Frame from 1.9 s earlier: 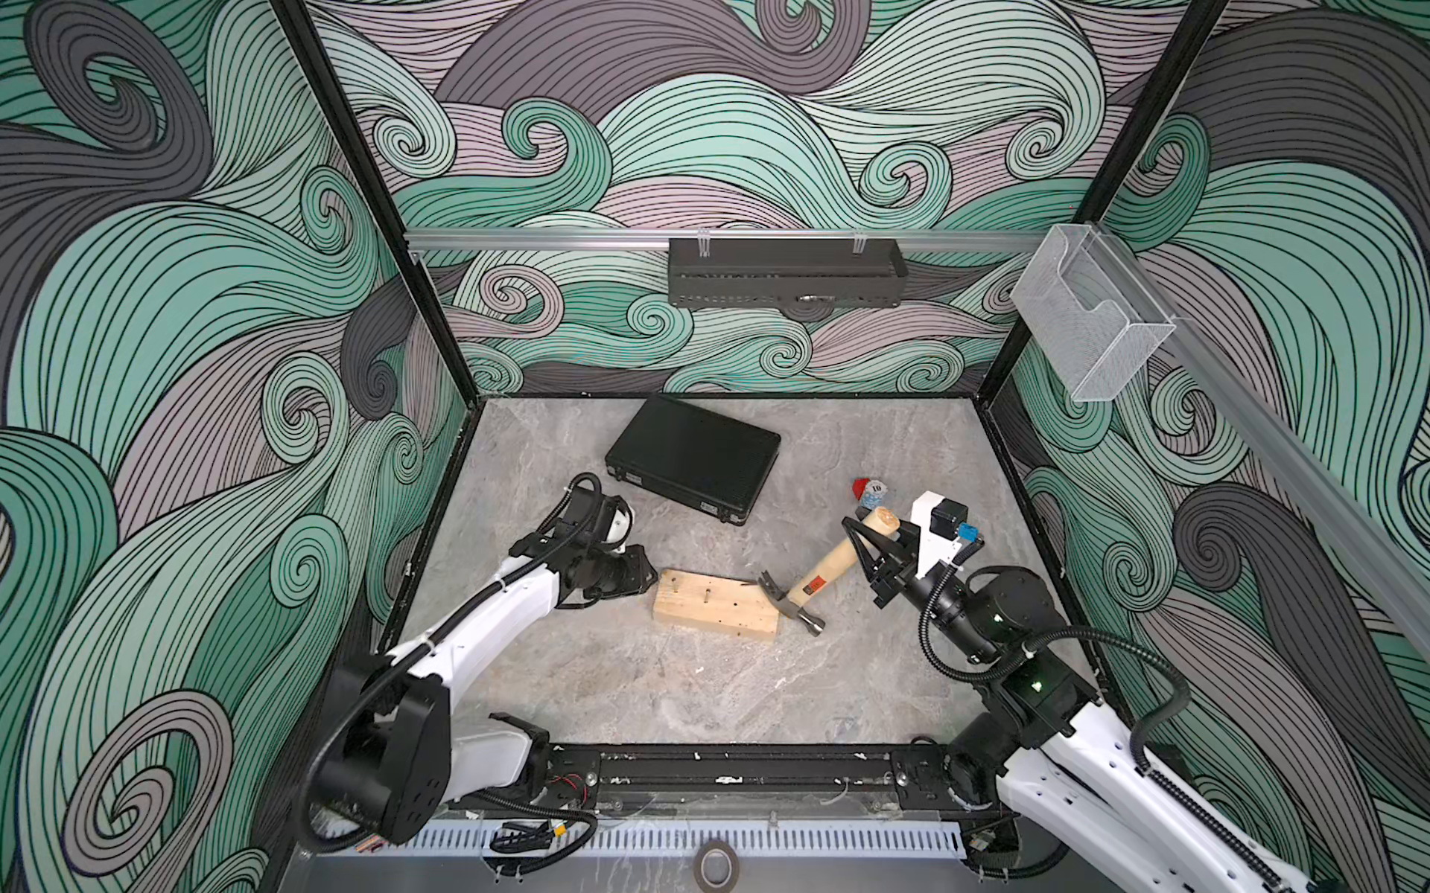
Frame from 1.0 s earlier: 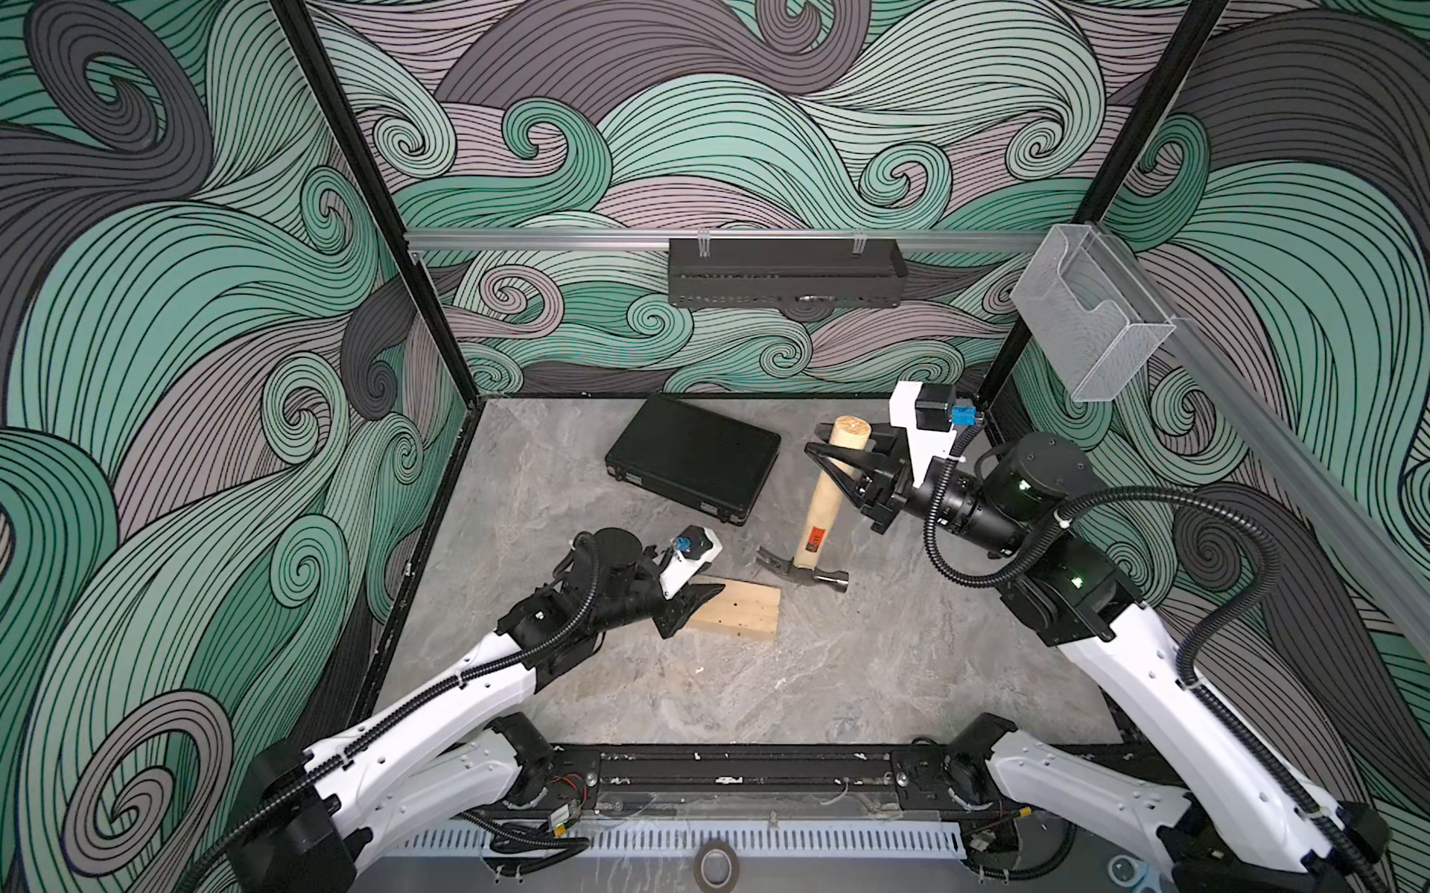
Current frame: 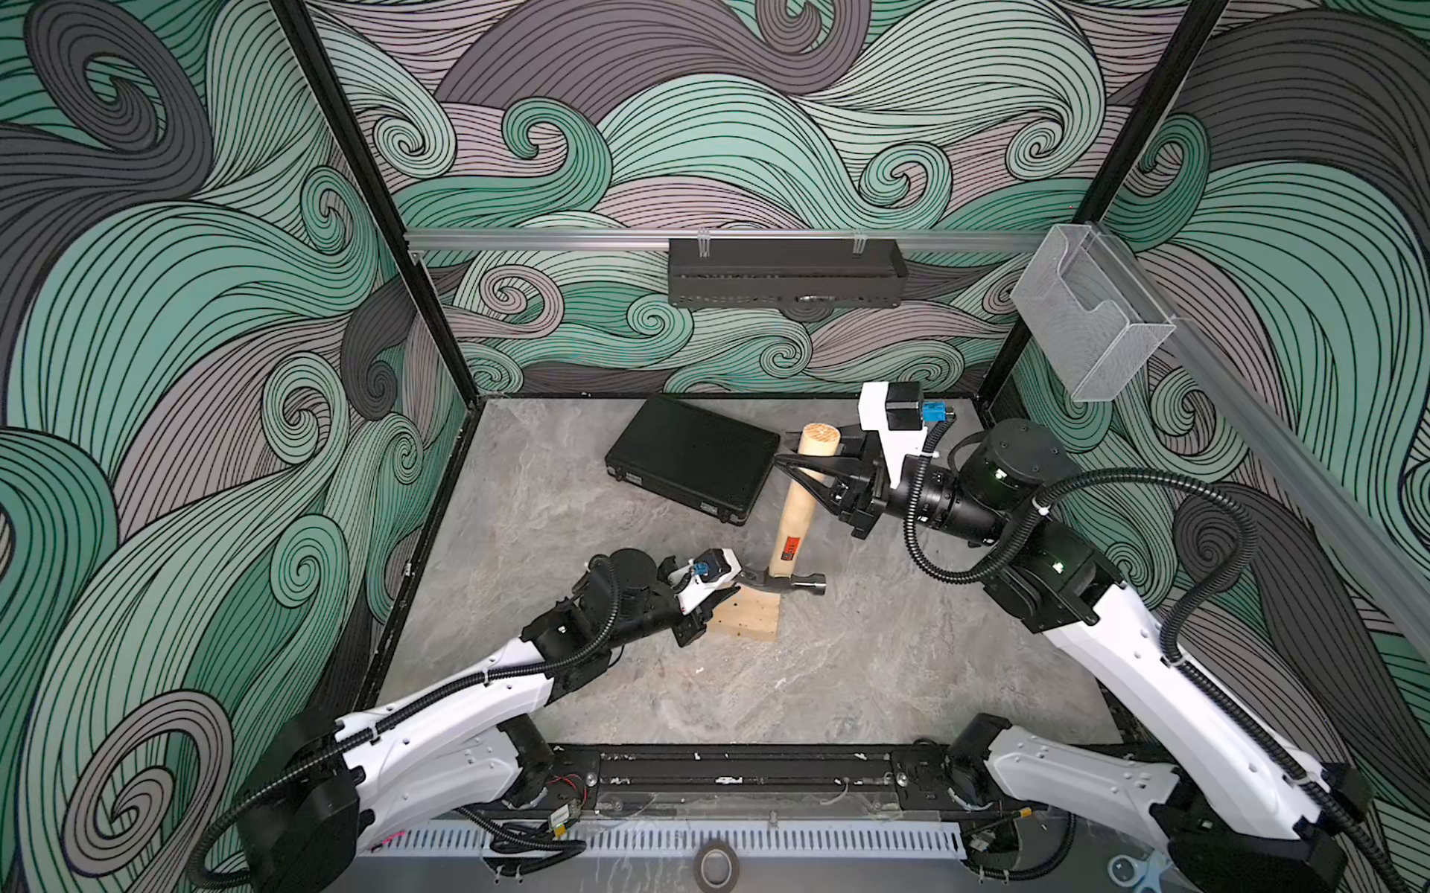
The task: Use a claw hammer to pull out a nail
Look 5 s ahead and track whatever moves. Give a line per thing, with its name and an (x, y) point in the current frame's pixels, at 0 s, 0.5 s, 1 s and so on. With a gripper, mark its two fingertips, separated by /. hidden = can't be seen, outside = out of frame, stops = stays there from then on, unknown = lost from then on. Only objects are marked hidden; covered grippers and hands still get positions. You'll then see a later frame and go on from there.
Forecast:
claw hammer with wooden handle: (796, 520) (801, 523) (804, 528) (801, 538) (799, 552) (805, 563) (807, 568) (802, 569) (782, 579) (760, 567) (739, 569)
robot's left gripper: (733, 577)/(738, 588) (737, 586)/(739, 590) (738, 588)/(738, 588) (736, 581)/(736, 582) (701, 537)/(702, 538) (611, 540)/(611, 540) (599, 576)/(599, 575) (602, 600)/(603, 600) (604, 596)/(607, 595) (600, 594)/(611, 589) (611, 593)/(631, 583)
robot's right gripper: (777, 456)/(782, 440) (786, 461)/(791, 444) (784, 470)/(789, 453) (777, 478)/(782, 461) (772, 497)/(778, 483) (780, 503)/(787, 489) (785, 510)/(793, 496) (775, 512)/(782, 499) (752, 525)/(758, 512) (724, 520)/(729, 506) (699, 527)/(704, 512)

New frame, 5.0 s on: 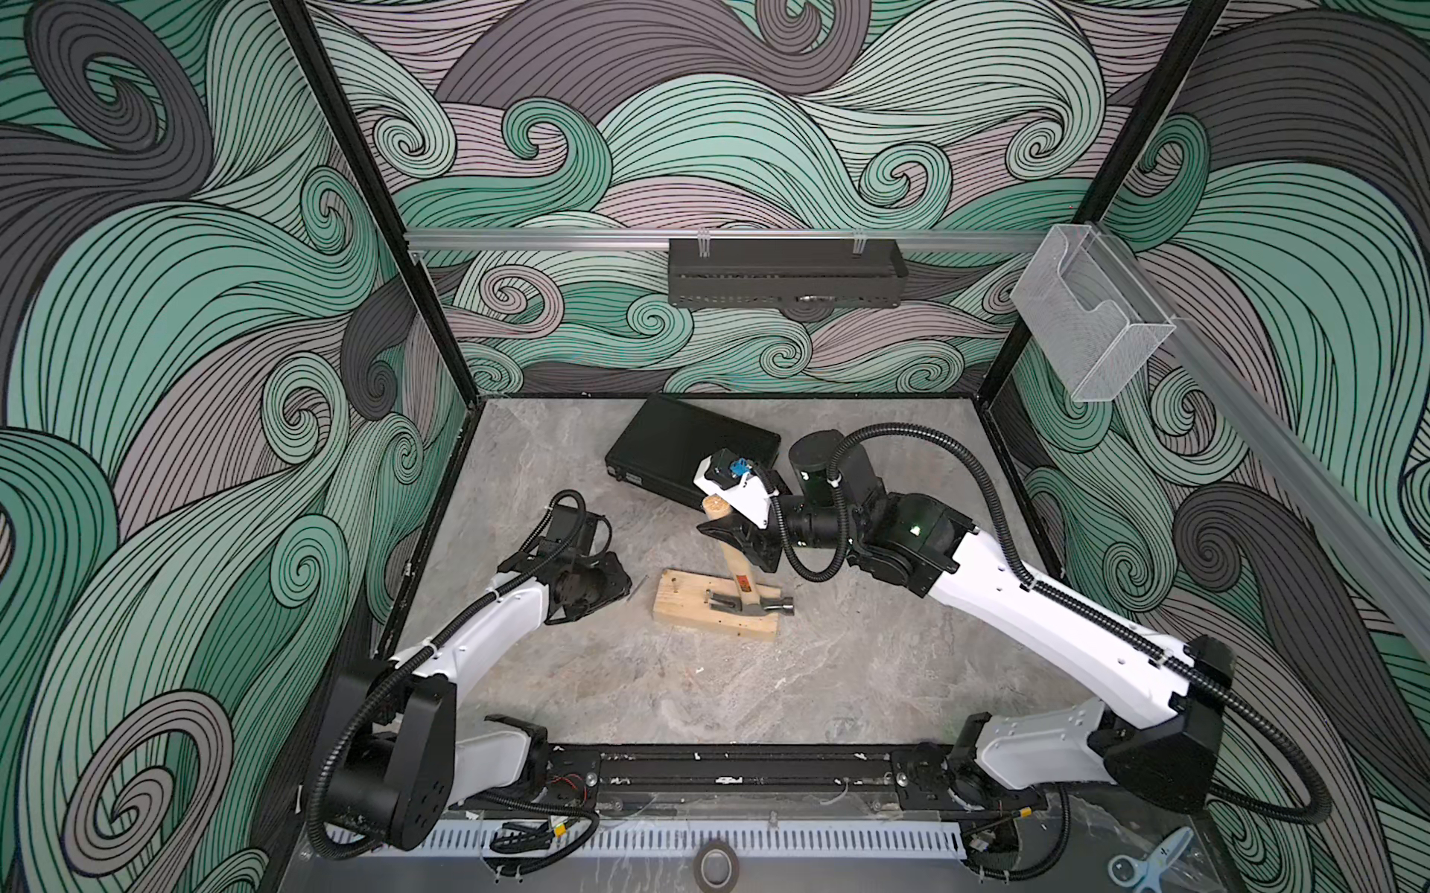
robot's left gripper: (610, 593)/(630, 583) (634, 608)/(654, 601) (650, 609)/(670, 603) (643, 602)/(663, 596) (630, 589)/(656, 582) stops
robot's right gripper: (700, 527)/(706, 512) (690, 520)/(697, 505) (685, 515)/(692, 501) (679, 515)/(687, 501) (690, 518)/(698, 504) (701, 518)/(709, 504) (716, 516)/(725, 503) (722, 512)/(731, 500) (730, 511)/(739, 499) stops

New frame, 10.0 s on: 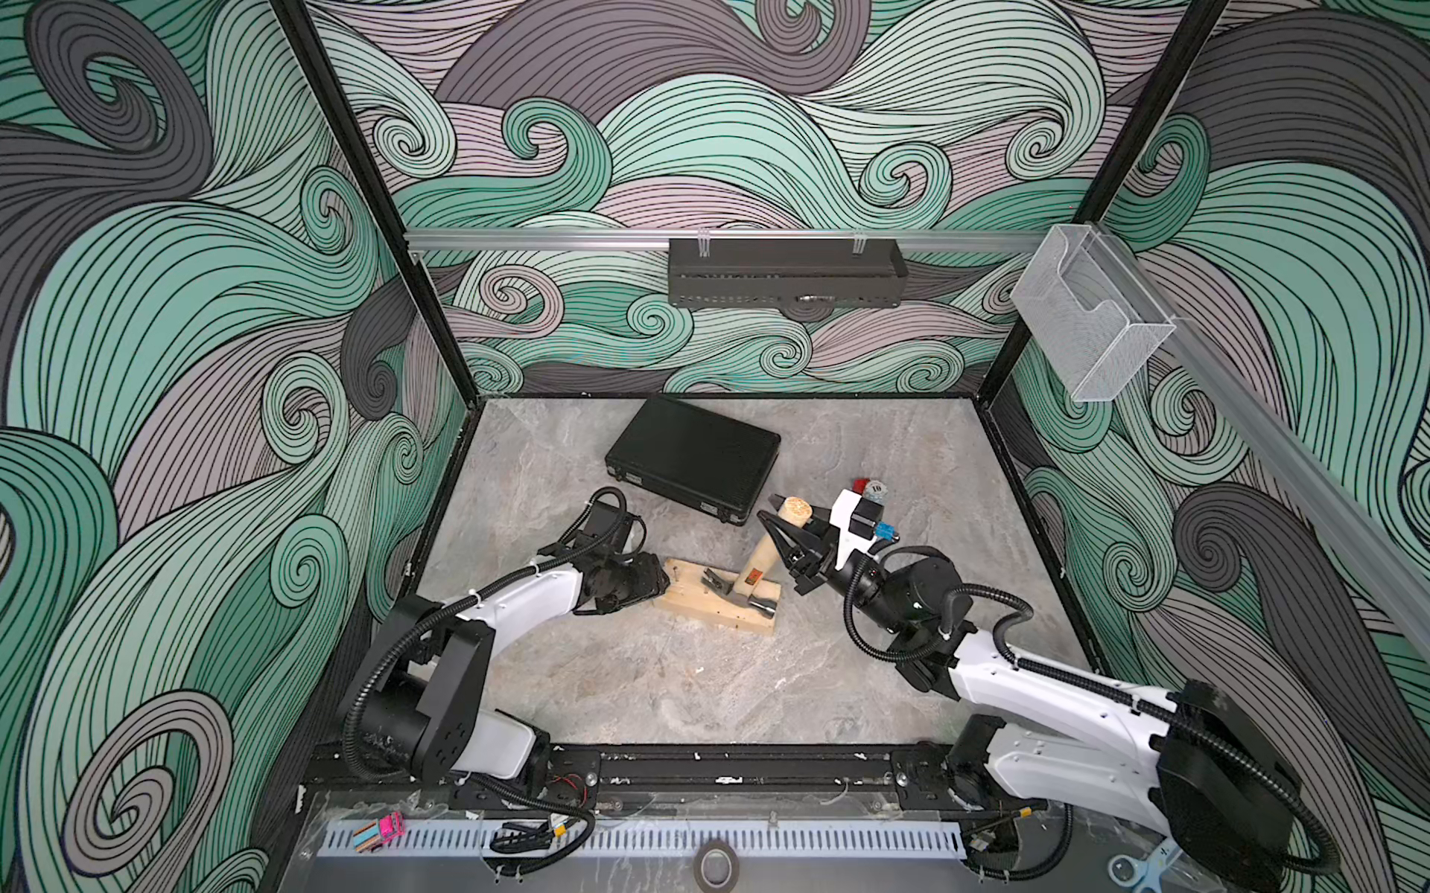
claw hammer with wooden handle: (762, 560) (763, 561) (766, 563) (771, 565) (773, 572) (775, 605) (781, 581) (786, 561) stops
robot's left gripper: (636, 597)/(666, 587) (637, 597)/(666, 587) (637, 597)/(666, 587) (637, 598)/(666, 587) (637, 598)/(666, 587) (634, 598)/(664, 589) (656, 569)/(683, 572) (687, 590)/(705, 612) (715, 611)/(726, 634) (721, 609)/(729, 626) (718, 615)/(720, 617)
robot's right gripper: (759, 513)/(767, 501) (762, 515)/(770, 503) (769, 517)/(778, 505) (777, 520)/(786, 508) (786, 524)/(794, 513) (764, 545)/(771, 533) (770, 511)/(776, 498) (768, 488)/(776, 474) (767, 479)/(775, 466) stops

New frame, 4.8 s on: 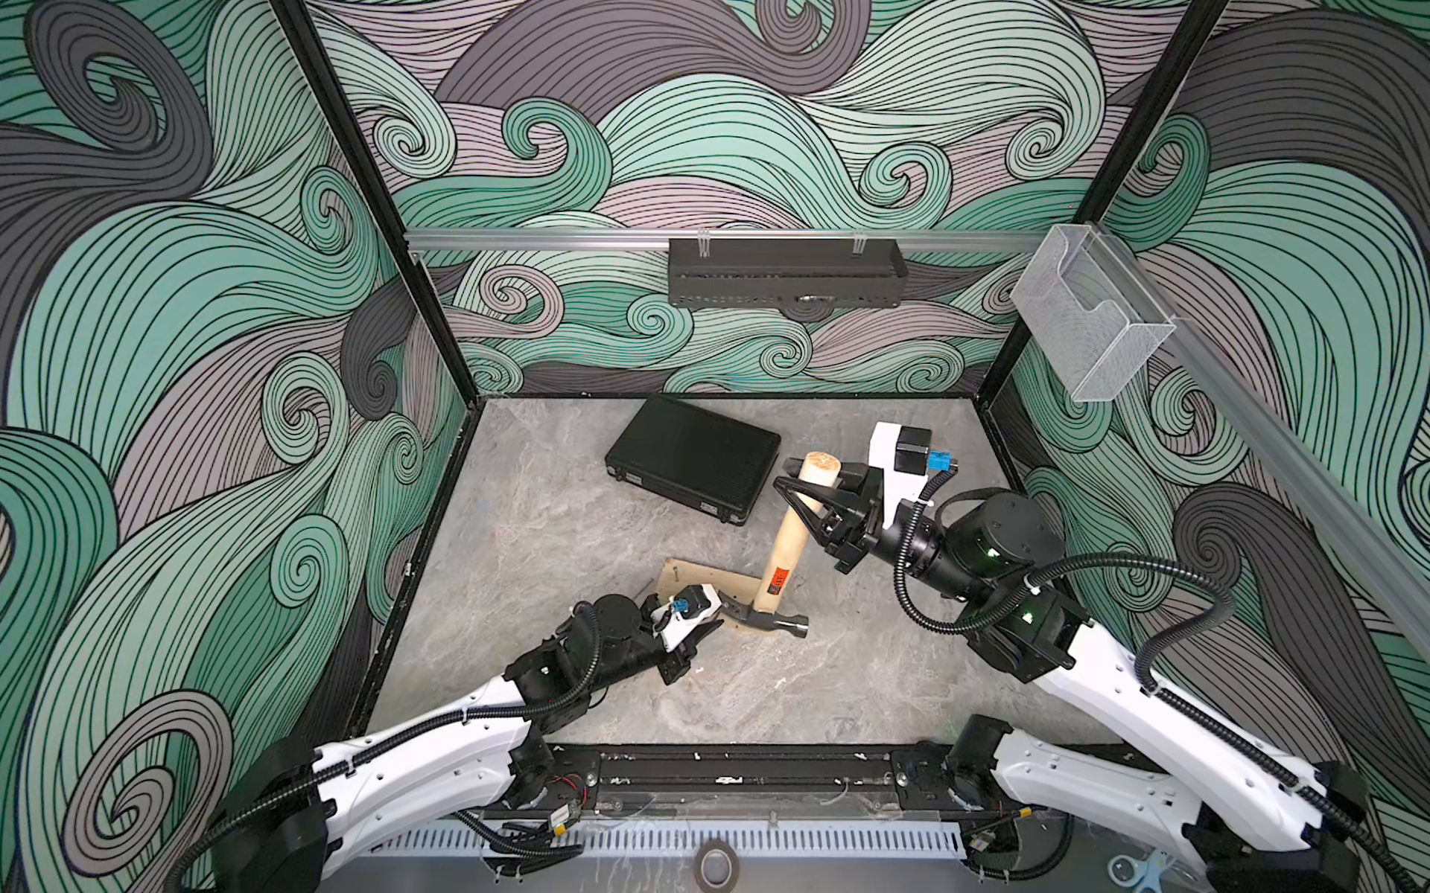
claw hammer with wooden handle: (786, 556) (783, 566) (781, 575) (782, 580) (778, 580) (772, 580) (756, 573) (738, 564) (720, 556) (702, 547) (691, 541)
robot's left gripper: (717, 612)/(722, 621) (719, 616)/(719, 616) (706, 602)/(706, 602) (640, 554)/(641, 554) (622, 593)/(623, 593) (629, 597)/(629, 597) (626, 595)/(635, 592) (632, 589)/(648, 585) (638, 596)/(662, 591) stops
robot's right gripper: (777, 477)/(784, 464) (772, 480)/(779, 467) (755, 501)/(762, 488) (760, 505)/(768, 493) (755, 508)/(763, 496) (748, 509)/(756, 498) (735, 510)/(743, 499) (674, 503)/(681, 490) (659, 502)/(666, 489) (660, 500)/(668, 487) (652, 490)/(661, 478)

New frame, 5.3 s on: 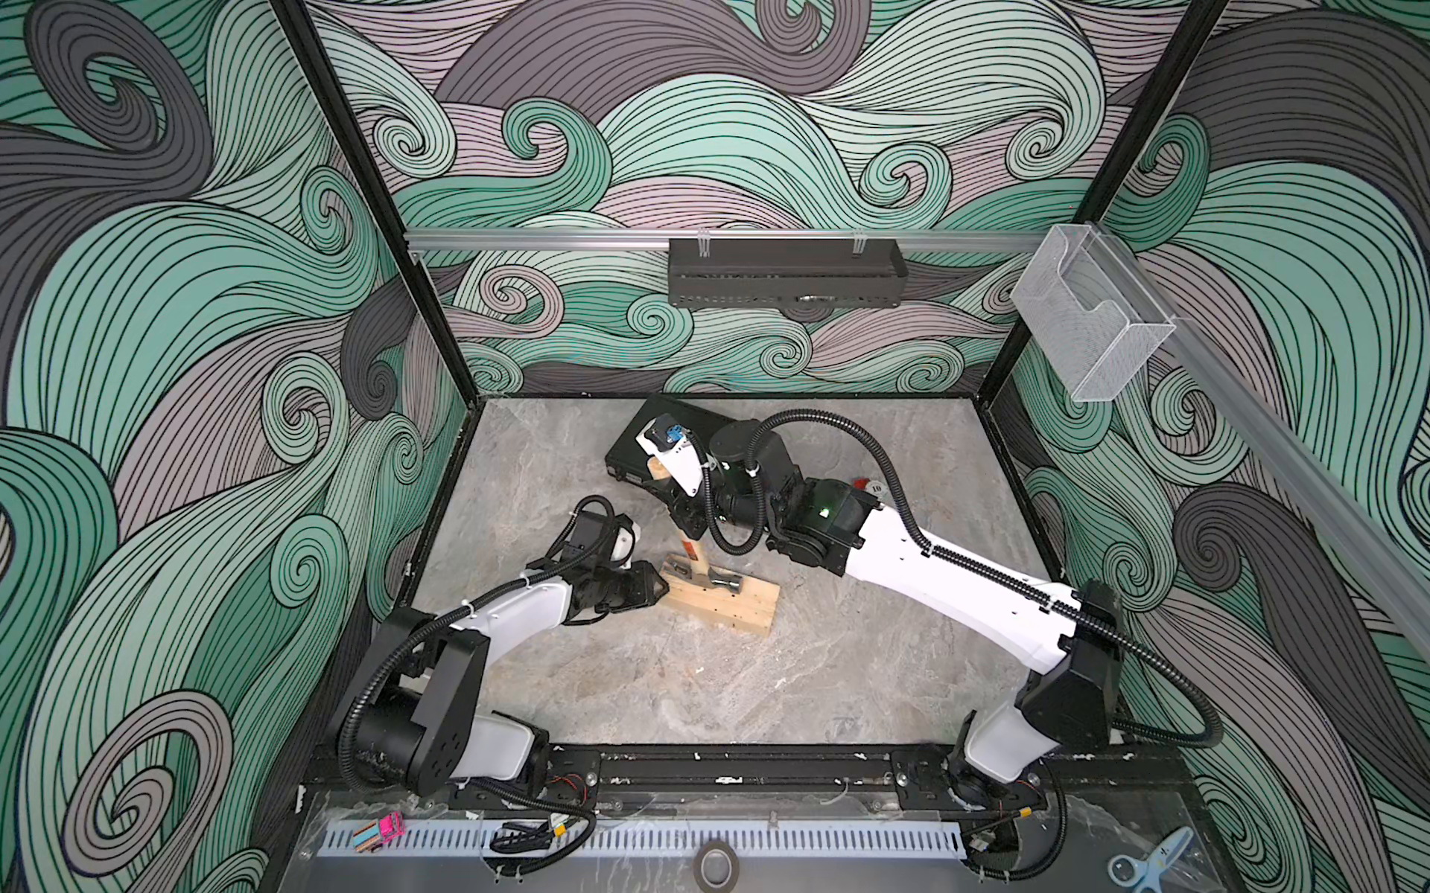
claw hammer with wooden handle: (688, 540) (691, 543) (698, 547) (706, 550) (710, 551) (712, 551) stops
robot's right gripper: (648, 482)/(657, 471) (659, 486)/(669, 475) (673, 496)/(682, 484) (683, 501)/(693, 489) (690, 503)/(700, 490) (693, 503)/(703, 491) (695, 504)/(705, 492) (698, 504)/(708, 492) (701, 504)/(711, 492) stops

